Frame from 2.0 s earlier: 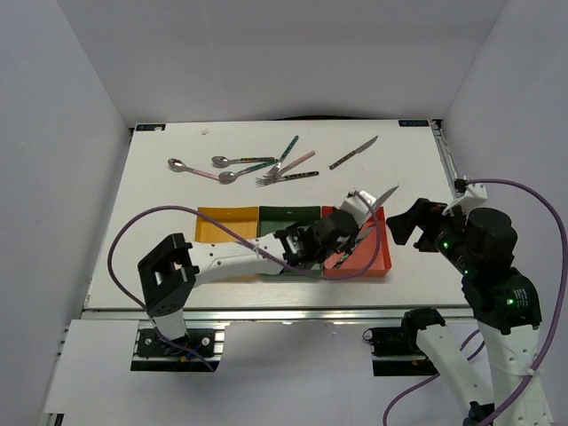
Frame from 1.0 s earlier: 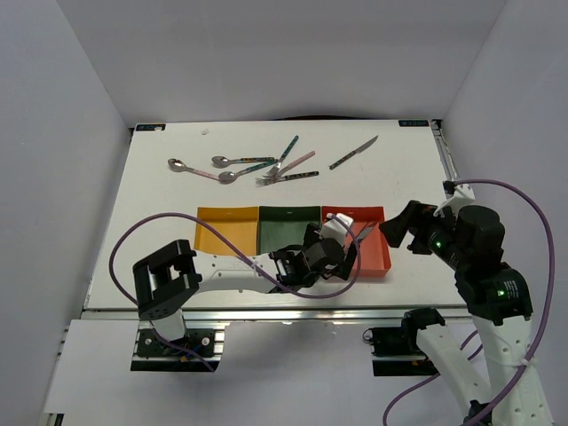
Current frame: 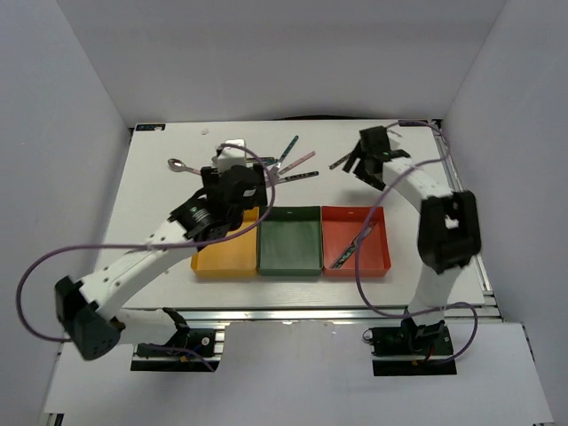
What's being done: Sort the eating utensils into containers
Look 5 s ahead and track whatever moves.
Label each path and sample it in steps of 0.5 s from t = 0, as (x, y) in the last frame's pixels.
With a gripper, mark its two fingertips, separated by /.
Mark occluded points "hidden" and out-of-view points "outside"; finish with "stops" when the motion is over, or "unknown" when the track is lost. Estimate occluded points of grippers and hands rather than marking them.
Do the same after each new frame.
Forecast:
dark-handled knife: (353, 153) (354, 153) (359, 154) hidden (372, 166) (359, 217) (356, 230) (354, 244) stops
robot's left gripper: (224, 188)/(258, 187) (210, 226)/(241, 231) (213, 223)/(244, 228) (210, 222)/(242, 226) (206, 221)/(238, 224) (203, 221)/(235, 224) (202, 220)/(234, 223) (201, 220)/(234, 223) (184, 219)/(218, 216) (192, 221)/(225, 221) (193, 221)/(226, 222)
robot's right gripper: (350, 170)/(372, 183) (332, 154)/(351, 161) (351, 160)/(354, 161) (362, 177)/(364, 178) (367, 179)/(369, 180) (351, 232)/(354, 233) (345, 237)/(350, 241) (338, 224)/(354, 235) (293, 178)/(315, 172) (294, 181)/(304, 166) (295, 184)/(301, 172)

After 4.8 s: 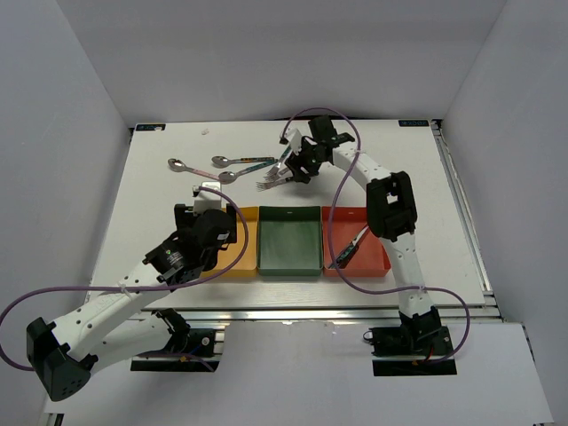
dark-handled fork: (288, 180) (288, 182) (285, 184) (270, 146) (247, 196) (232, 232) (230, 242) (234, 245) stops
robot's left gripper: (193, 221)/(225, 221) (194, 221)/(227, 222) (194, 221)/(227, 222) (183, 222)/(216, 219) (145, 225)/(178, 210) (146, 225)/(179, 210) (144, 225)/(177, 210) (145, 224)/(179, 210) (151, 223)/(184, 210) (150, 223)/(184, 210) (146, 223)/(179, 209)
robot's right gripper: (295, 180)/(303, 165) (297, 181)/(298, 178) (294, 187)/(295, 184) (278, 153)/(280, 150) (243, 236)/(245, 234) (235, 235)/(237, 233) (223, 242)/(242, 227) (293, 134)/(319, 135) (287, 150)/(309, 153) (296, 155)/(312, 158) (302, 161)/(313, 163)

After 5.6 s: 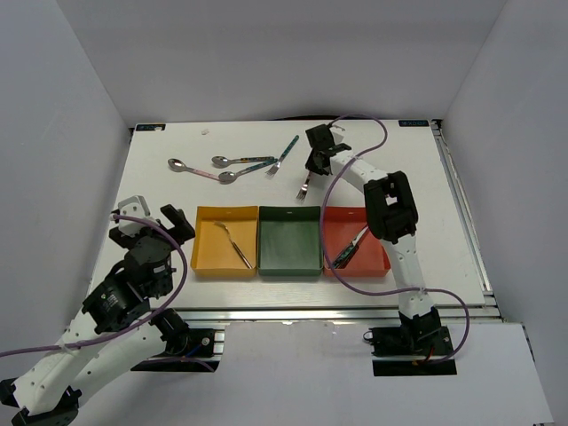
pink-handled fork: (308, 178) (316, 156) (291, 178) (252, 217) (232, 231) (223, 241) stops
teal-handled fork: (283, 156) (283, 156) (283, 156) (283, 156) (283, 156) (283, 156) (283, 156) (283, 156) (283, 156) (286, 156) (303, 153)
robot's left gripper: (147, 223)/(180, 210) (149, 222)/(182, 209) (151, 222)/(184, 209) (152, 222)/(185, 209) (152, 222)/(185, 209) (156, 221)/(189, 209) (230, 155)/(263, 153) (266, 140)/(290, 146) (275, 150)/(294, 155) (289, 153)/(292, 154) (307, 151)/(310, 152)
robot's right gripper: (313, 169)/(314, 169) (322, 160)/(323, 161) (265, 146)/(267, 145) (227, 221)/(228, 221) (219, 213)/(220, 212) (211, 223)/(233, 212) (332, 180)/(359, 182) (348, 223)/(375, 222) (352, 235)/(379, 232) (354, 236)/(381, 233) (355, 240)/(382, 236)

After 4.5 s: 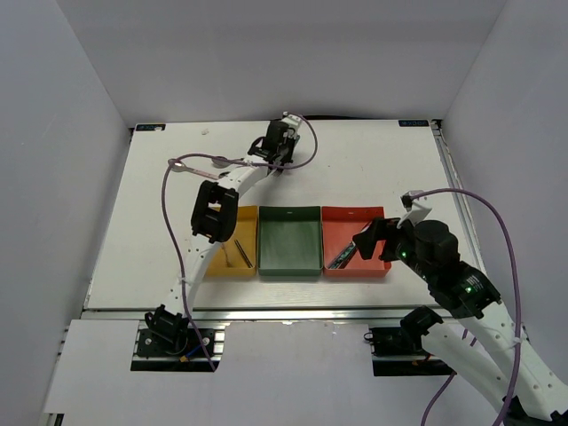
teal-handled fork: (286, 156) (303, 153) (268, 155) (225, 225) (228, 236) (230, 242) stops
pink-handled spoon: (195, 171) (195, 171) (195, 171) (195, 171) (195, 171) (195, 171) (195, 171) (195, 171) (193, 172) (165, 179) hidden
robot's left gripper: (289, 153)/(292, 154) (307, 151)/(310, 152) (248, 133)/(252, 132) (213, 217)/(216, 215) (212, 233)/(215, 231) (203, 223)/(224, 205) (191, 166)/(211, 147) (192, 177)/(207, 163) (195, 181)/(201, 175) (167, 179)/(168, 178) (227, 168)/(228, 166)
robot's right gripper: (354, 236)/(381, 233) (355, 240)/(382, 236) (354, 240)/(380, 236) (348, 237)/(374, 232) (343, 240)/(367, 236) (342, 240)/(367, 236) (340, 240)/(365, 236) (344, 245)/(369, 241) (345, 248)/(369, 244) (346, 250)/(371, 246) (351, 246)/(376, 243)

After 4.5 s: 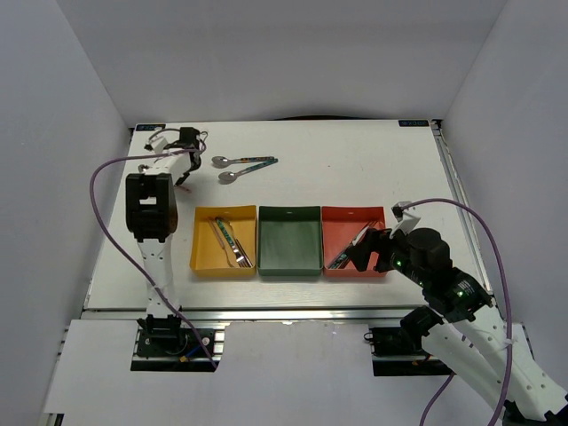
pink-handled spoon: (165, 179) hidden hidden hidden hidden hidden (290, 245) stops
teal-handled spoon: (248, 170) (248, 170) (248, 170) (248, 170) (248, 170) (248, 170) (248, 170) (248, 170) (248, 170) (242, 175) (231, 179)
robot's left gripper: (169, 183)/(170, 182) (210, 152)/(211, 151) (276, 226)/(278, 225) (289, 233)/(290, 232) (287, 237)/(306, 225) (237, 163)/(253, 139) (236, 169)/(248, 151) (238, 179)/(247, 164) (238, 176)/(246, 164) (235, 175)/(239, 171) (224, 180)/(226, 177)
robot's right gripper: (346, 250)/(371, 246) (349, 248)/(374, 244) (355, 242)/(381, 239) (356, 243)/(382, 240) (356, 244)/(382, 241) (355, 244)/(381, 241) (351, 248)/(377, 245) (350, 251)/(375, 246) stops

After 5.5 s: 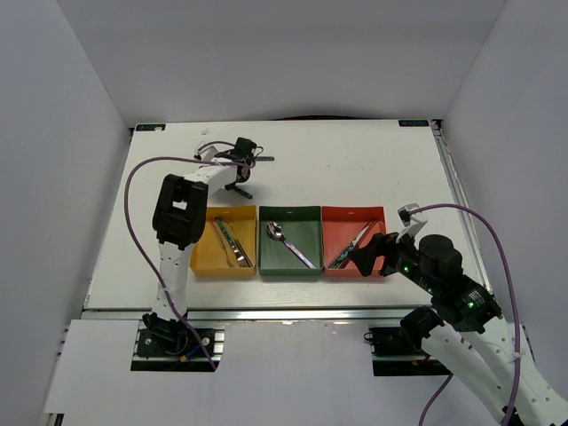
teal-handled spoon: (226, 183) (218, 181) (220, 165) hidden (289, 248) stops
robot's left gripper: (219, 183)/(221, 181) (212, 182)/(213, 179) (213, 163)/(215, 160) (270, 209)/(272, 207) (278, 232)/(286, 225) (274, 218)/(292, 201) (244, 155)/(259, 132) (241, 156)/(257, 137) (220, 164)/(234, 146) (218, 158)/(223, 151) (206, 155)/(214, 147)
robot's right gripper: (349, 252)/(372, 245) (348, 252)/(372, 246) (348, 252)/(371, 246) (355, 227)/(383, 223) (355, 219)/(384, 214) (352, 215)/(381, 211) (350, 216)/(379, 212) (346, 228)/(372, 222) (342, 233)/(368, 226) stops

